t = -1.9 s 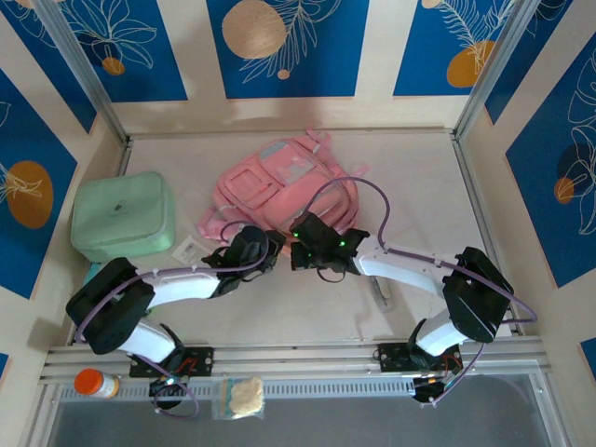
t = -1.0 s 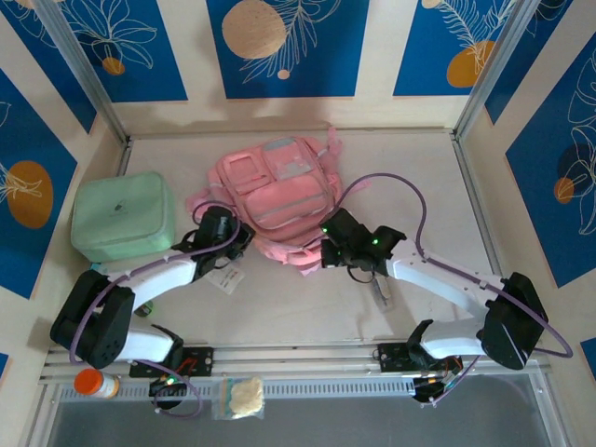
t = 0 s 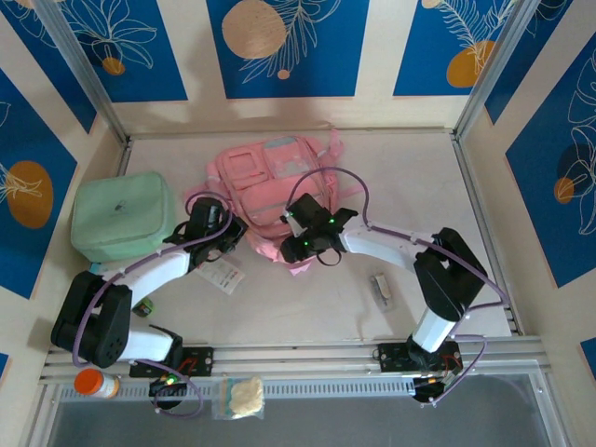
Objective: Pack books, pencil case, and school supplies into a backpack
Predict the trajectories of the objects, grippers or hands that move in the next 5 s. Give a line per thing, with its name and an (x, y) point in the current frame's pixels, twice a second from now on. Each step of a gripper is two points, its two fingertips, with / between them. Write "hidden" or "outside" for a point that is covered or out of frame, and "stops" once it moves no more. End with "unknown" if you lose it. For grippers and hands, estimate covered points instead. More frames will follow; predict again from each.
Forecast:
pink backpack: (277, 197) (279, 195) (282, 194) (283, 194) (284, 195) (283, 197) (280, 199) (283, 198) (291, 200) stops
left gripper: (247, 232)/(246, 235) (249, 227)/(248, 230) (250, 223)/(249, 225) (256, 226)/(255, 229) (267, 240)/(267, 244) (272, 249)/(271, 253) (248, 237)/(247, 240) (232, 221)/(230, 225) (222, 196)/(219, 202) (253, 239)/(246, 261) (275, 243)/(267, 262)
right gripper: (283, 248)/(287, 258) (285, 246)/(288, 254) (287, 245)/(288, 250) (287, 245)/(288, 249) (284, 249)/(285, 252) (285, 250)/(286, 254) (299, 243)/(299, 246) (305, 237)/(305, 241) (289, 245)/(290, 249) (287, 249)/(288, 252) (286, 250)/(287, 254)

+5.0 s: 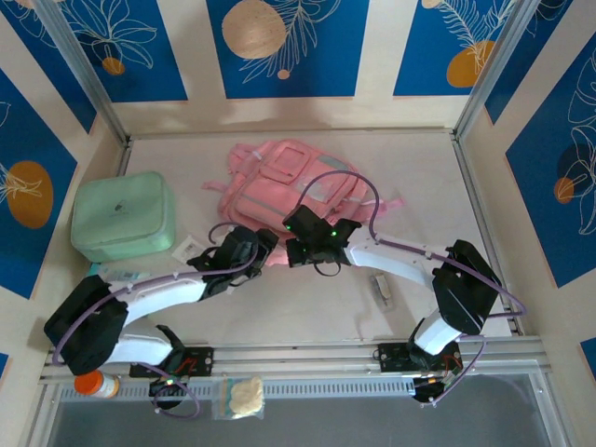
left gripper: (275, 243)/(267, 262) (279, 247)/(276, 258) (274, 250)/(273, 254) (256, 248)/(255, 252) (244, 245)/(242, 251) (258, 237)/(255, 249) (294, 233)/(291, 247) (299, 245)/(296, 254) (300, 249)/(298, 257) (305, 246)/(302, 258) (315, 240)/(310, 255)
right gripper: (286, 250)/(287, 254) (286, 251)/(287, 255) (288, 251)/(288, 254) (301, 242)/(302, 245) (316, 234)/(317, 240) (320, 226)/(326, 236) (322, 215)/(336, 227) (324, 215)/(334, 222) (326, 216)/(330, 221) stops

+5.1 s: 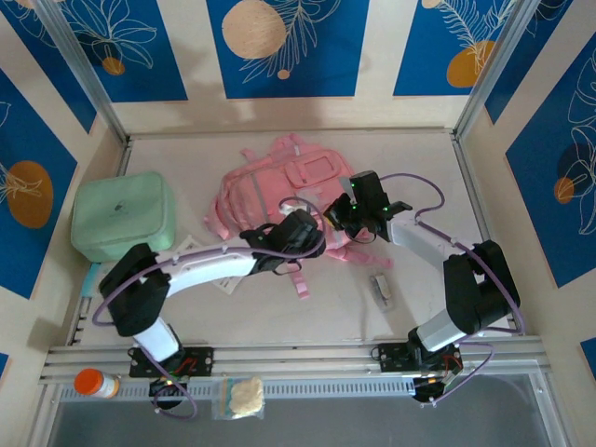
left gripper: (320, 237)/(315, 252) (331, 231)/(326, 241) (334, 225)/(332, 230) (326, 227)/(325, 231) (304, 232)/(303, 236) (303, 233)/(302, 237) (302, 234)/(301, 238) (303, 235)/(302, 239) (305, 237)/(304, 240) (297, 237)/(296, 240) (283, 237)/(283, 241)
right gripper: (325, 219)/(329, 223) (329, 219)/(332, 223) (332, 220)/(335, 224) (331, 220)/(334, 224) (325, 211)/(328, 216) (330, 201)/(332, 205) (334, 191)/(336, 195) (333, 193)/(338, 201) (317, 211)/(328, 224) (314, 217)/(321, 225) (324, 215)/(327, 219)

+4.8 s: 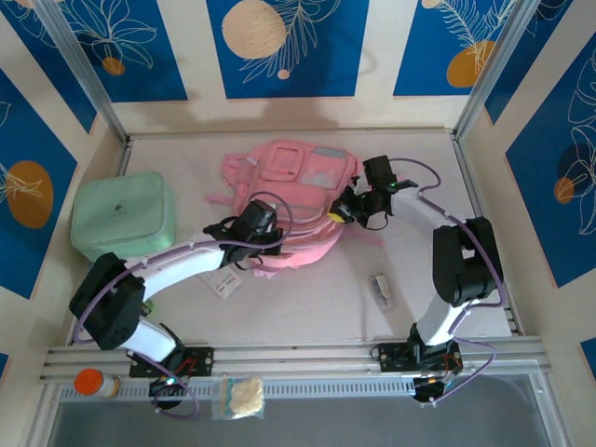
left gripper: (283, 237)/(282, 240) (284, 237)/(283, 241) (285, 238)/(284, 242) (286, 238)/(285, 242) (285, 240)/(284, 244) (284, 241)/(283, 245) (281, 239)/(280, 243) (273, 234)/(272, 237) (266, 220)/(265, 223) (262, 218)/(261, 221) (247, 228)/(245, 233)
right gripper: (328, 213)/(331, 217) (319, 219)/(322, 222) (310, 224)/(313, 228) (302, 229)/(304, 233) (303, 229)/(313, 238) (301, 229)/(313, 240) (297, 229)/(304, 235) (299, 223)/(302, 225) (310, 214)/(313, 217) (309, 214)/(314, 218) (295, 227)/(309, 236)

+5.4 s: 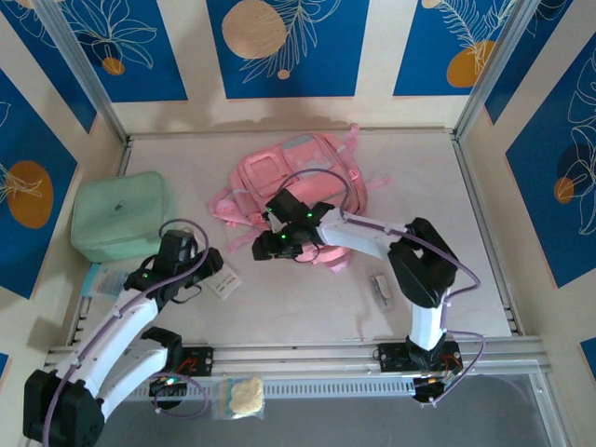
flat white stationery packet: (210, 266) (210, 266) (210, 266) (209, 267) (210, 266) (211, 265) (212, 265) (216, 263) (220, 253) (266, 217) (330, 222)
left gripper: (220, 263)/(214, 272) (216, 271)/(210, 281) (213, 280)/(207, 290) (211, 281)/(205, 291) (210, 281)/(204, 291) (210, 281)/(204, 291) (212, 281)/(205, 292) (217, 281)/(210, 294) (218, 275)/(209, 290) (219, 232)/(214, 249) (274, 224)/(267, 237)
right gripper: (255, 252)/(269, 260) (243, 257)/(259, 265) (231, 261)/(248, 270) (223, 268)/(239, 273) (224, 267)/(236, 269) (228, 266)/(243, 268) (224, 274)/(239, 275) (224, 276)/(230, 277) (227, 270)/(232, 272) (277, 242)/(280, 244) (332, 243)/(336, 246)

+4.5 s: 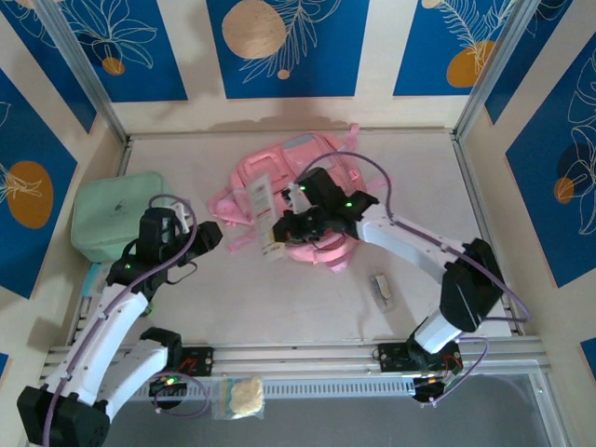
flat white stationery packet: (266, 217) (330, 222) (364, 223) (370, 223) (370, 223) (364, 223) (352, 218) (339, 209) (325, 201) (322, 199) (321, 197)
left gripper: (219, 232)/(214, 249) (274, 224)/(267, 237) (308, 225)/(299, 236) (324, 231)/(313, 241) (327, 228)/(320, 234) (321, 212)/(317, 215) (315, 205)/(312, 208) (311, 209)/(308, 212) (306, 213)/(304, 215) (304, 215)/(301, 218) (303, 210)/(300, 213)
right gripper: (277, 242)/(280, 244) (332, 243)/(336, 246) (362, 242)/(365, 245) (368, 241)/(371, 243) (369, 241)/(372, 244) (363, 241)/(366, 243) (352, 235)/(355, 238) (339, 225)/(342, 229) (327, 216)/(329, 220) (324, 213)/(327, 216) (325, 211)/(327, 215)

